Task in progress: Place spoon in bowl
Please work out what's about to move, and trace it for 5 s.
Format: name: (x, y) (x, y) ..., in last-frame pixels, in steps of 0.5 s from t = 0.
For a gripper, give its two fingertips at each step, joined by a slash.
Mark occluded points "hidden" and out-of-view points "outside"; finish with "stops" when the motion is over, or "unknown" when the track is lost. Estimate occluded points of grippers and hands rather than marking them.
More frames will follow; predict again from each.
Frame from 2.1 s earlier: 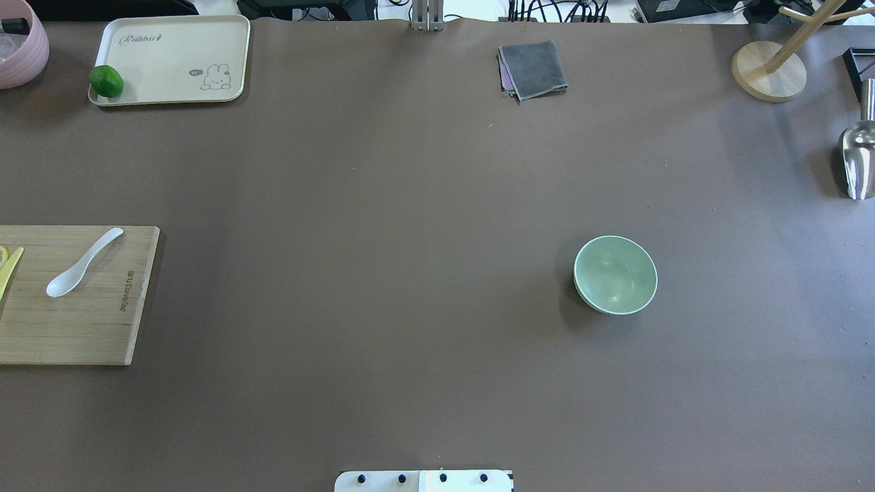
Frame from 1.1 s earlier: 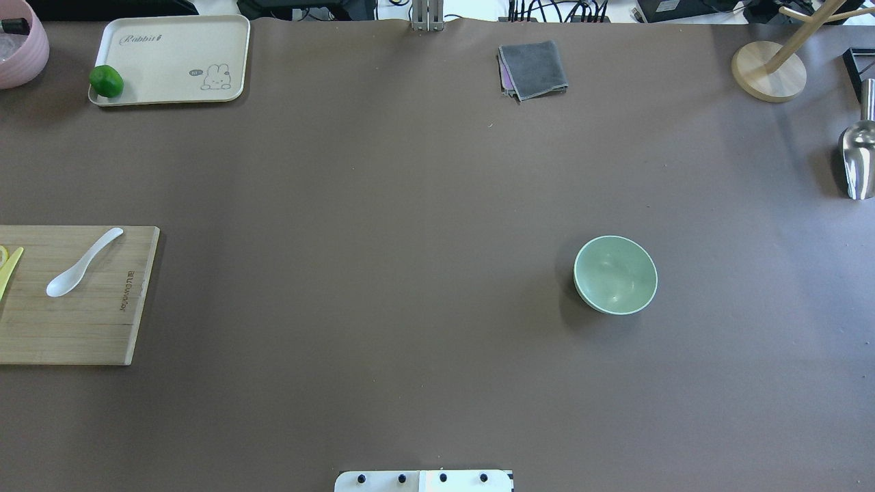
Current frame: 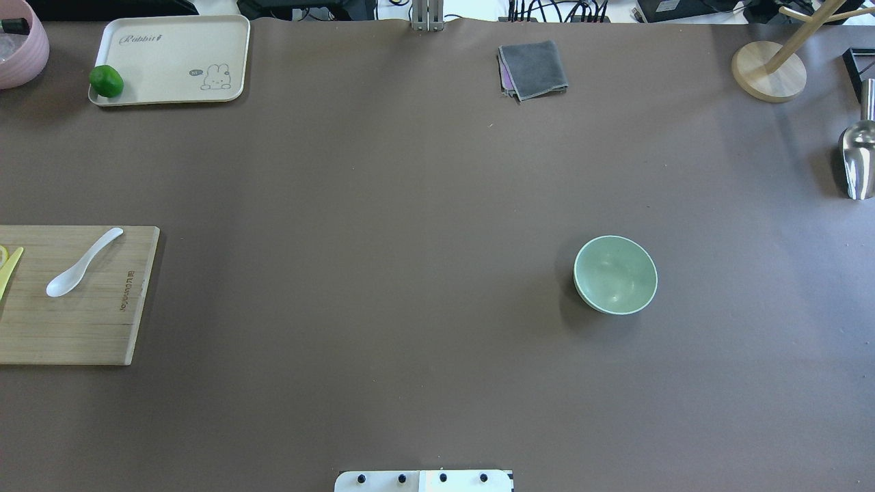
light green bowl: (615, 275) (615, 275) (615, 275) (615, 275) (615, 275) (615, 275) (615, 275) (613, 276) (605, 279) (589, 279) (506, 255)
robot's left gripper: outside outside outside outside outside outside/(38, 124) (0, 116)/(44, 124) stops
robot's right gripper: outside outside outside outside (814, 139)/(859, 129) (715, 160)/(758, 162) (648, 212)/(692, 210) (622, 269)/(664, 261) (624, 284)/(653, 278) (623, 275)/(625, 275) (550, 250)/(552, 250)

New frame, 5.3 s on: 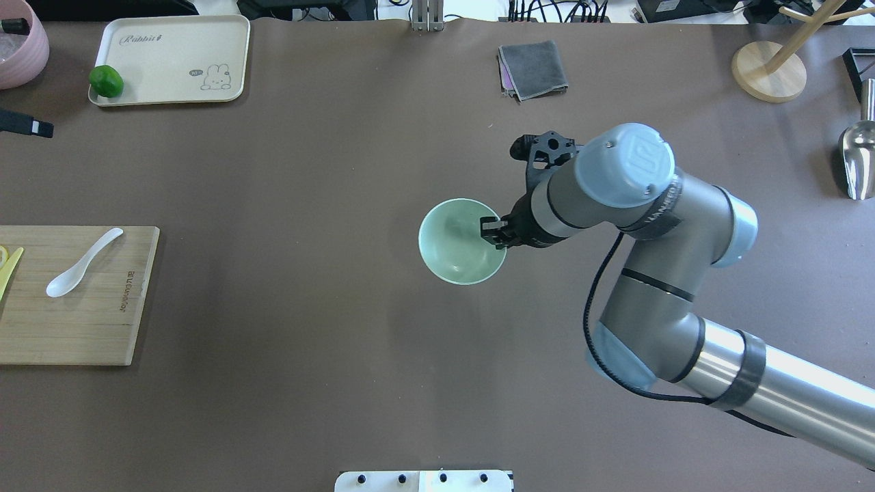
light green bowl: (462, 242) (434, 247) (424, 251) stops
white soup spoon: (82, 265) (82, 265) (82, 265) (82, 265) (82, 265) (82, 265) (82, 265) (82, 265) (82, 265) (84, 262) (123, 234)
robot's left gripper: outside/(42, 129) outside/(41, 130) (35, 136)/(76, 143) (101, 189)/(140, 202) (87, 214)/(125, 235) (65, 229)/(101, 254) (69, 234)/(99, 255) (75, 237)/(100, 255) (80, 239)/(101, 254) (93, 243)/(99, 247) (131, 215)/(137, 219)
robot's right gripper: (499, 243)/(501, 243) (460, 247)/(462, 247) (460, 251)/(462, 251) (446, 249)/(477, 249) (443, 221)/(495, 223) (473, 188)/(525, 192) (488, 177)/(540, 181) (489, 176)/(541, 179) (491, 173)/(543, 176) (495, 167)/(546, 172) (508, 156)/(559, 162)

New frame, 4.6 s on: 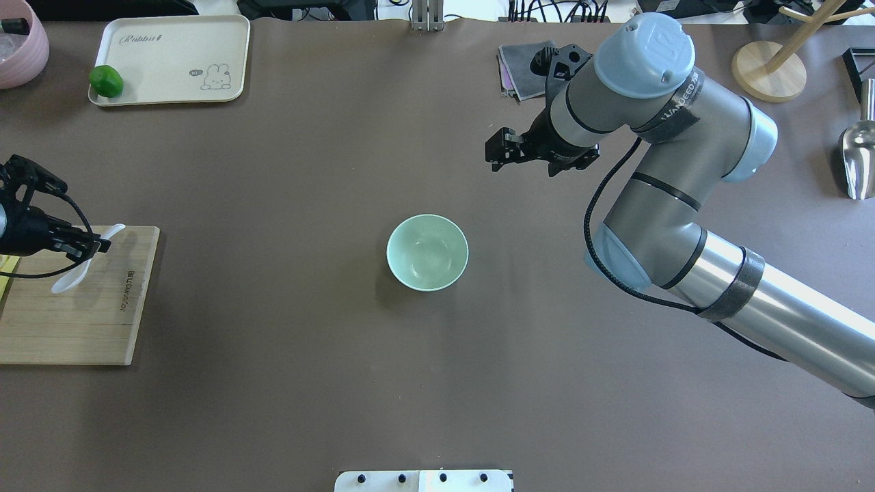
white soup spoon: (85, 261) (139, 225) (244, 170) (352, 208) (407, 240) (433, 251) (429, 239) stops
robot's left gripper: (95, 242)/(101, 246) (143, 206)/(150, 210) (249, 146)/(257, 147) (362, 174)/(371, 174) (406, 225)/(414, 225) (429, 230)/(438, 230) (413, 208)/(443, 208) (323, 152)/(372, 162) (123, 100)/(174, 121) outside outside
robot's right gripper: (495, 166)/(547, 170) (512, 154)/(563, 160) (552, 150)/(603, 148) (627, 136)/(675, 127) (658, 134)/(706, 123) (663, 134)/(712, 124) (669, 131)/(718, 122) (701, 127)/(750, 115) (821, 114)/(874, 98) outside outside

